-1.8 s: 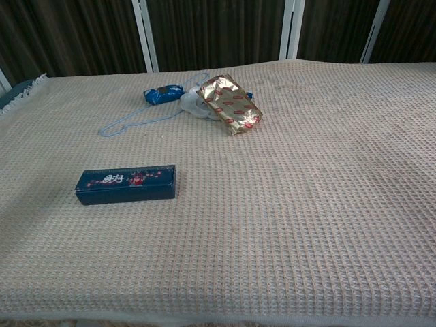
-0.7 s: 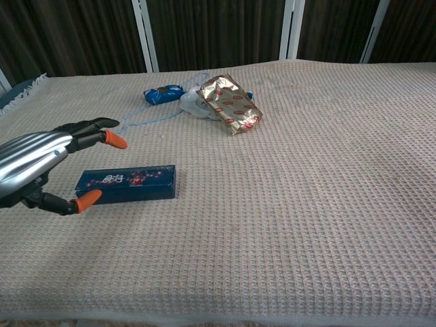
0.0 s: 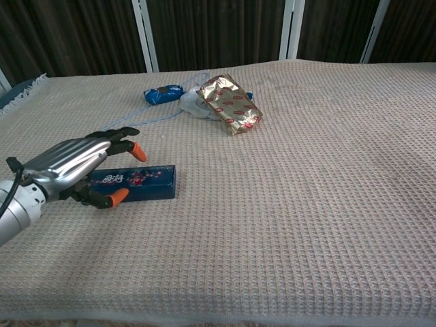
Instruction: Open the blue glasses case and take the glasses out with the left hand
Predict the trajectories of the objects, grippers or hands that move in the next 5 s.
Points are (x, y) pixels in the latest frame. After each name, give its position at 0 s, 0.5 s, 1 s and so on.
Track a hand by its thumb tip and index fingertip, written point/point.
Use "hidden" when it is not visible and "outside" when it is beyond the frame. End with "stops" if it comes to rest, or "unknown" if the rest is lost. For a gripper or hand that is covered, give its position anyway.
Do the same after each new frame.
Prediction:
blue glasses case: (127, 185) (127, 186) (127, 186) (127, 180) (129, 176) (129, 177) (123, 185) (109, 212) (106, 229) (110, 233) (110, 233)
wire-rimmed glasses: hidden hidden hidden hidden hidden hidden hidden (123, 223) (129, 224) (138, 225) (138, 225)
left robot hand: (127, 190)/(145, 161) (130, 190)/(144, 170) (132, 184)/(143, 172) (132, 162)/(143, 146) (120, 146)/(137, 134) (93, 168)/(112, 165) (75, 196)/(91, 194) (80, 230)/(96, 229) (105, 210)/(124, 208) (138, 158)/(159, 155) (172, 156)/(187, 156)

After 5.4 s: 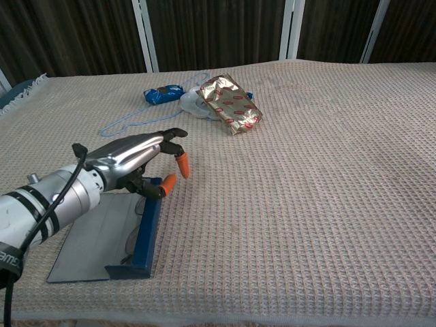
blue glasses case: (110, 233) (105, 235) (89, 237) (74, 238) (69, 242) (69, 246) stops
wire-rimmed glasses: (138, 225) (132, 225) (116, 219) (98, 213) (84, 215) (76, 219) stops
left robot hand: (174, 175)/(186, 177) (155, 179)/(163, 188) (121, 174)/(127, 186) (85, 169)/(91, 183) (56, 178)/(62, 191) (47, 186)/(59, 186) (71, 192)/(92, 174) (84, 202)/(104, 182) (85, 205)/(101, 189) (86, 206)/(97, 197) (86, 204)/(95, 197)

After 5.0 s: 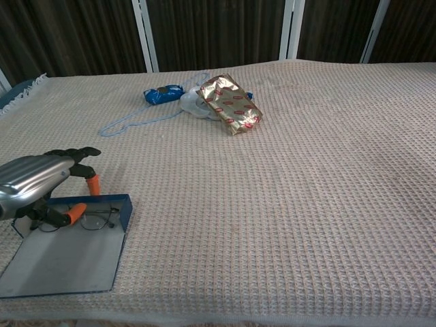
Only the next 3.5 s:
blue glasses case: (67, 246) (68, 230) (69, 199) (66, 180) (68, 171) (82, 163) (91, 161) (91, 161)
wire-rimmed glasses: (74, 218) (74, 202) (70, 177) (64, 169) (60, 198) (58, 214) stops
left robot hand: (86, 204)/(95, 197) (84, 190)/(94, 182) (77, 161)/(86, 153) (73, 144)/(79, 136) (73, 139)/(79, 130) (85, 135)/(92, 125) (90, 142)/(98, 111) outside

